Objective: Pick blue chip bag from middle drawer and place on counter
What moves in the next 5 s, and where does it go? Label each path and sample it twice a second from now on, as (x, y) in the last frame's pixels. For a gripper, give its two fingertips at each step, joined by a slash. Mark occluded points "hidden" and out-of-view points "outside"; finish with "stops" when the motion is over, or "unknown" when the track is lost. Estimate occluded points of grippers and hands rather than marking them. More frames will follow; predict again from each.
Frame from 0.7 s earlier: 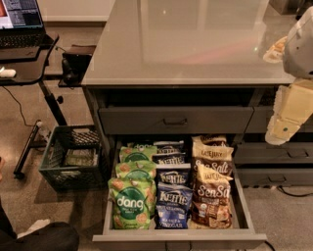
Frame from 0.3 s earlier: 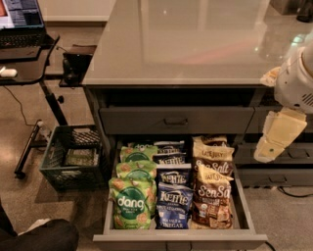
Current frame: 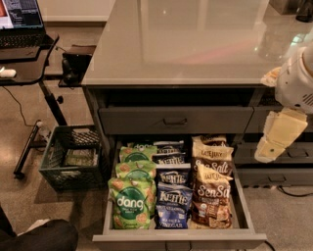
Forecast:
robot gripper: (262, 159)/(263, 81) (243, 181)/(246, 110) (232, 190)/(236, 124) (224, 194)/(228, 131) (219, 200)/(222, 139) (212, 205)/(216, 147) (206, 211)/(210, 154) (196, 223)/(198, 169) (190, 225)/(191, 172) (185, 224)/(187, 173) (180, 221)/(184, 175)

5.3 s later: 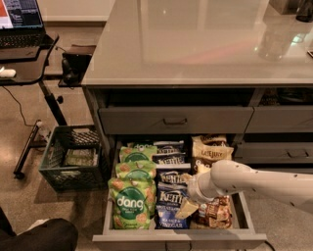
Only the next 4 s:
robot gripper: (178, 217)/(182, 177) (176, 215)/(179, 178) (173, 215)/(176, 184) (172, 214)/(174, 189) (171, 212)/(174, 194) (172, 210)/(174, 197) (172, 207)/(175, 196) (173, 205)/(176, 193) (175, 202)/(177, 190)

